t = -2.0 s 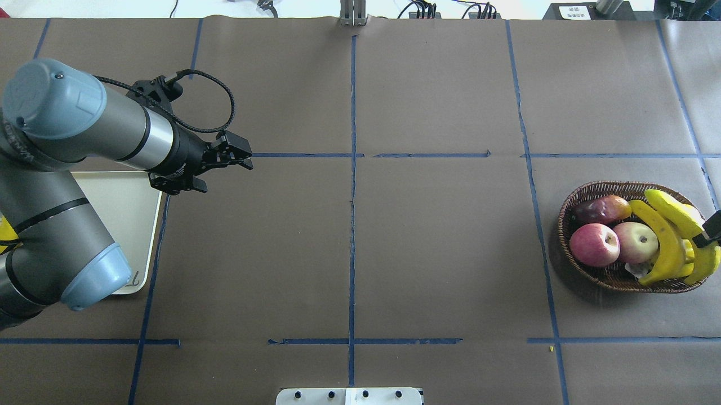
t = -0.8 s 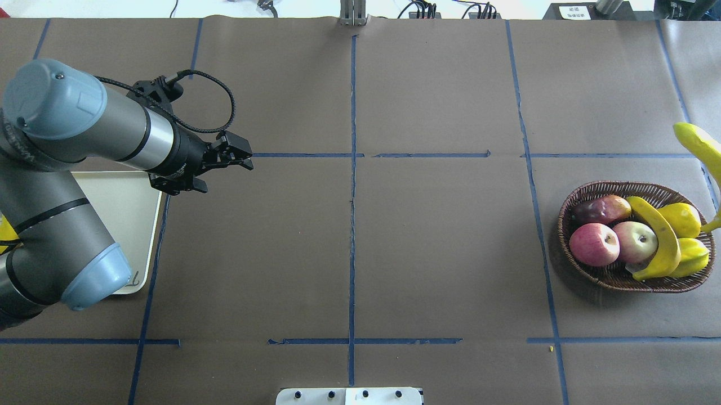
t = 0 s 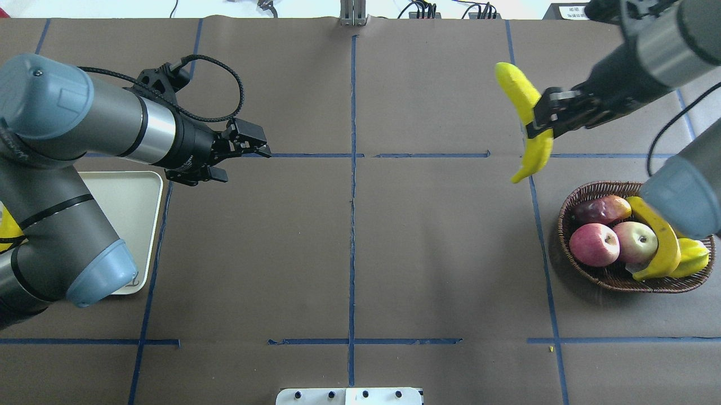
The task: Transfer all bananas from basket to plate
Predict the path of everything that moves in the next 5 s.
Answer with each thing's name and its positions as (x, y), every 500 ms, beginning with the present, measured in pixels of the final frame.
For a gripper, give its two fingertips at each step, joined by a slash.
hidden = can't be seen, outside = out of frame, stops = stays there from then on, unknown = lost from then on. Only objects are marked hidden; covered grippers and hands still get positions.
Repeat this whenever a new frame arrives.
bright yellow banana: (530, 119) (386, 168) (351, 192) (341, 204) (342, 207) (314, 196) (255, 172) (184, 162) (100, 193) (77, 215) (82, 218)
robot's left gripper: (233, 172)/(271, 148) (263, 163)/(294, 127) (311, 168)/(345, 132) (327, 179)/(359, 147) (344, 171)/(356, 159) (343, 170)/(355, 158) (309, 151)/(321, 139) (185, 125)/(198, 116) (95, 169)/(110, 164) (69, 183)/(95, 176) (70, 176)/(114, 163)
robot's right gripper: (495, 142)/(513, 143) (379, 193)/(397, 195) (340, 223)/(359, 224) (335, 227)/(354, 228) (335, 229)/(355, 230) (325, 230)/(368, 233) (330, 230)/(384, 233) (380, 205)/(431, 213) (412, 184)/(462, 196) (434, 166)/(483, 180) (491, 184)/(541, 191)

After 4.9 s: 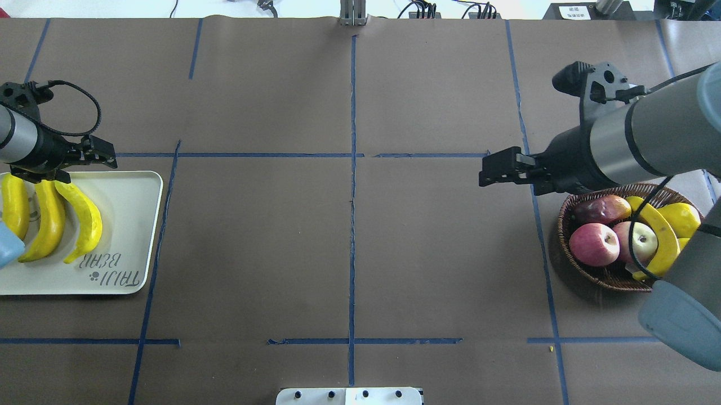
golden yellow banana: (660, 237) (660, 237) (660, 237) (660, 237) (660, 237) (660, 237) (660, 238) (667, 229) (644, 202) (561, 159) (478, 116)
robot's left gripper: (67, 178)/(111, 165) (92, 159)/(138, 144) (125, 154)/(171, 136) (132, 155)/(178, 136) (134, 154)/(181, 136) (136, 153)/(182, 135) (135, 154)/(181, 135) (135, 154)/(181, 135) (138, 156)/(184, 138) (151, 158)/(197, 141) (174, 151)/(219, 130)
robot's right gripper: (479, 179)/(529, 187) (594, 207)/(644, 206) (664, 219)/(710, 230) (673, 215)/(702, 243) (671, 240)/(702, 267) (660, 253)/(693, 278) (653, 249)/(680, 270) (658, 253)/(671, 263) (685, 215)/(697, 223) (604, 148)/(617, 154) (476, 125)/(493, 131)

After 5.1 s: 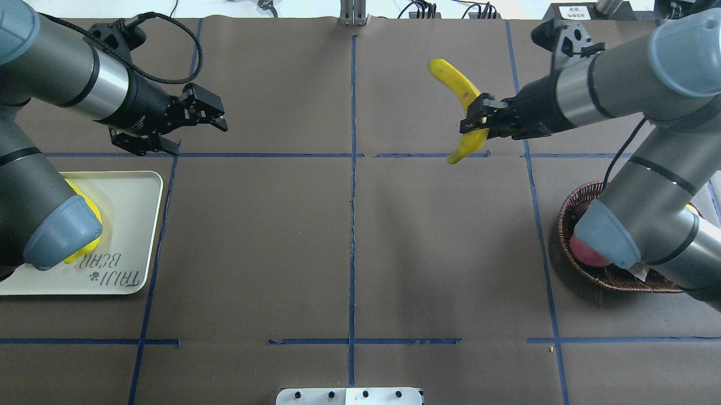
golden yellow banana: (465, 109) (375, 160) (351, 172) (346, 174) (347, 174) (314, 171) (245, 169) (176, 167) (103, 192) (99, 206) (110, 216)
robot's left gripper: (180, 149)/(224, 127) (226, 130)/(263, 96) (278, 146)/(311, 108) (320, 161)/(353, 123) (336, 164)/(360, 138) (343, 153)/(354, 140) (304, 142)/(316, 131) (189, 151)/(203, 145) (102, 180)/(117, 177) (104, 195)/(119, 192) (107, 209)/(134, 203)
robot's right gripper: (458, 131)/(477, 136) (372, 187)/(394, 188) (350, 200)/(372, 200) (342, 202)/(365, 202) (341, 202)/(364, 202) (332, 201)/(373, 201) (338, 196)/(392, 197) (410, 164)/(465, 165) (504, 142)/(555, 135) (556, 120)/(605, 114) (601, 133)/(648, 123)

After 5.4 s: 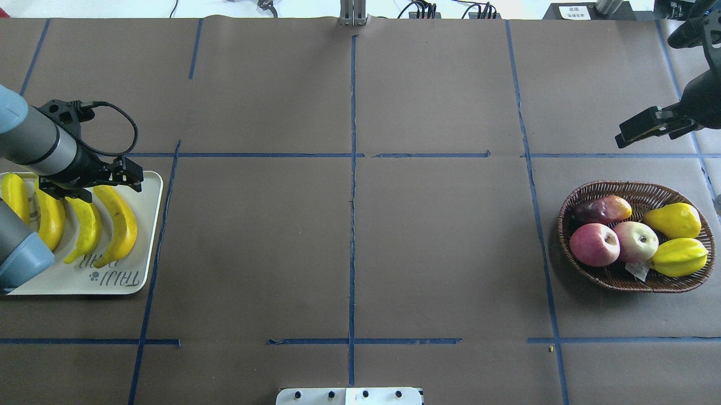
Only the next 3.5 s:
robot's left gripper: (89, 197)/(135, 188) outside/(38, 135) outside outside outside outside stops
robot's right gripper: (621, 142)/(669, 134) (692, 133)/outside outside outside outside outside outside outside

